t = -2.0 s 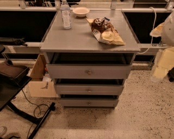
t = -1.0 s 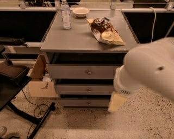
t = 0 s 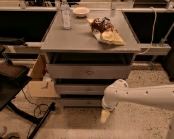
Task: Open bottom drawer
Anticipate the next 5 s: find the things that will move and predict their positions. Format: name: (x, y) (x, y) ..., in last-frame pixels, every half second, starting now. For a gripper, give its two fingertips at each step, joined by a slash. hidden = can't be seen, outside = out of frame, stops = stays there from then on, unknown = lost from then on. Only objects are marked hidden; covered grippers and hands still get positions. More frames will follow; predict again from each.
robot gripper with yellow fingers: (102, 123)/(105, 96) (101, 125)/(104, 98) (101, 126)/(103, 100) (100, 126)/(103, 101) (100, 123)/(102, 100) (100, 121)/(102, 99) (100, 120)/(101, 99) (101, 118)/(100, 98) (101, 115)/(100, 96) (100, 112)/(99, 98) (100, 108)/(100, 99)

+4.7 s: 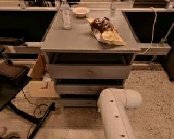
grey wooden drawer with knob: (89, 101) (89, 101) (89, 102) (89, 102) (89, 102) (89, 103) (89, 103) stops
robot gripper with yellow fingers: (100, 112)/(99, 99) (100, 106)/(100, 100) (101, 105)/(101, 101) (101, 105)/(101, 102) (101, 106)/(101, 102) (101, 106)/(101, 103) (102, 107)/(101, 104) (102, 108)/(102, 105) (102, 108)/(102, 105) stops

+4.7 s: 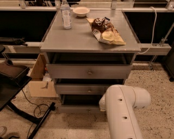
grey wooden drawer with knob: (89, 104) (89, 104) (89, 105) (89, 105) (89, 105) (89, 105) (89, 106) (89, 108) (89, 110) (89, 111) (89, 112)
robot gripper with yellow fingers: (103, 109)/(102, 106) (103, 110)/(102, 106) (103, 110)/(103, 107) (103, 113)/(103, 106) (103, 120)/(103, 104) (103, 119)/(103, 105) (103, 116)/(103, 108) (103, 117)/(103, 113) (104, 121)/(104, 117) (105, 122)/(104, 118) (105, 124)/(105, 120)

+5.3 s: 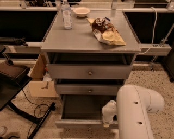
grey wooden drawer with knob: (89, 112) (89, 113) (89, 113) (89, 114) (89, 115) (89, 115) (89, 115) (89, 116) (89, 117) (89, 118) (89, 119)
robot gripper with yellow fingers: (106, 125)/(106, 121) (106, 127)/(106, 122) (107, 128)/(106, 123) (107, 129)/(107, 124) (107, 131)/(107, 125) (107, 134)/(107, 125) (107, 138)/(108, 122) (108, 138)/(108, 126) (108, 138)/(108, 129) (109, 138)/(109, 132) (109, 138)/(109, 134)

